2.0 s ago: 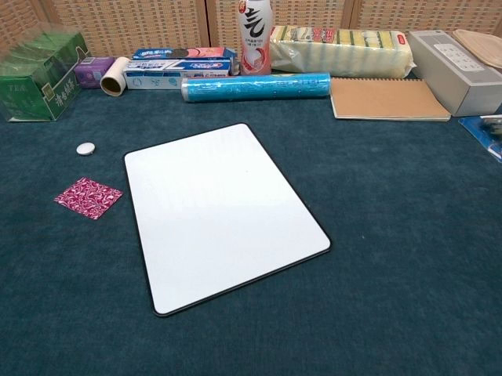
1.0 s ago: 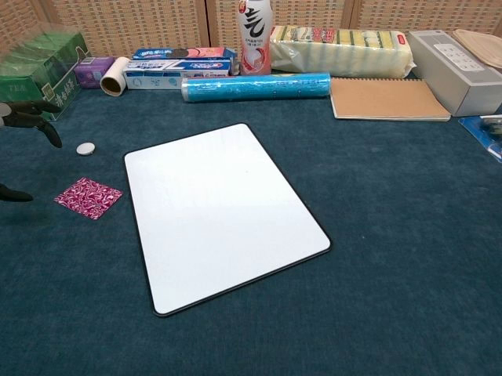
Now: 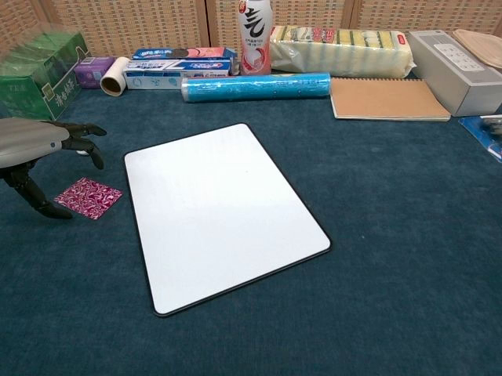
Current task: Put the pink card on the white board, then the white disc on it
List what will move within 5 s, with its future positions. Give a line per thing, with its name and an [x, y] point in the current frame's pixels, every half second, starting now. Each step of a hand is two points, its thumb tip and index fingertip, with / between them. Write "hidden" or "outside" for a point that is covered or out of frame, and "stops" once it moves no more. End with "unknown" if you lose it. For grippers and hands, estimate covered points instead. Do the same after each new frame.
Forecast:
pink patterned card: [89, 197] [89, 197] [89, 197] [88, 198] [88, 201] [87, 201] [85, 203] [83, 202] [86, 196] [115, 178] [164, 169]
robot hand: [71, 216]/[101, 167] [76, 219]/[104, 172] [77, 218]/[102, 175] [78, 213]/[98, 181] [77, 212]/[94, 183] [75, 213]/[92, 184] [74, 217]/[91, 185] [71, 218]/[89, 185] [73, 210]/[90, 179] [100, 192]/[118, 159] [148, 182]/[168, 147]

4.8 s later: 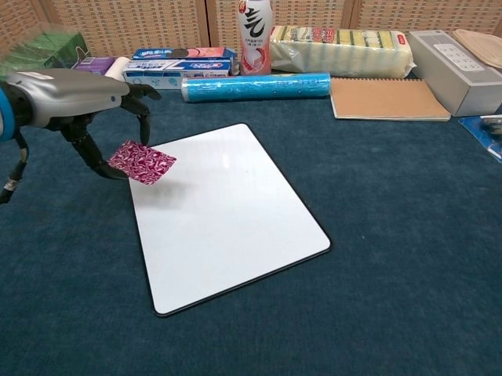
pink patterned card: [141, 162] [198, 179] [199, 190] stops
robot hand: [125, 176]/[145, 143] [183, 190]/[202, 154] [171, 175]/[206, 103] [99, 135]/[109, 106] [83, 140]/[92, 114] [76, 146]/[83, 121] [83, 152]/[88, 127] [90, 155]/[93, 132] [92, 156]/[92, 138] [91, 156]/[88, 141] [96, 151]/[92, 136]

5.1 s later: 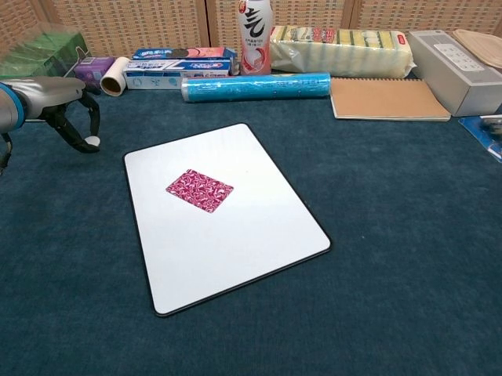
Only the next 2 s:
white disc: [91, 142] [166, 157] [189, 170] [193, 185] [193, 185]
robot hand: [97, 150]/[93, 135] [170, 168]/[172, 149] [194, 182]/[193, 162] [198, 190]/[217, 139] [140, 126]/[171, 37]

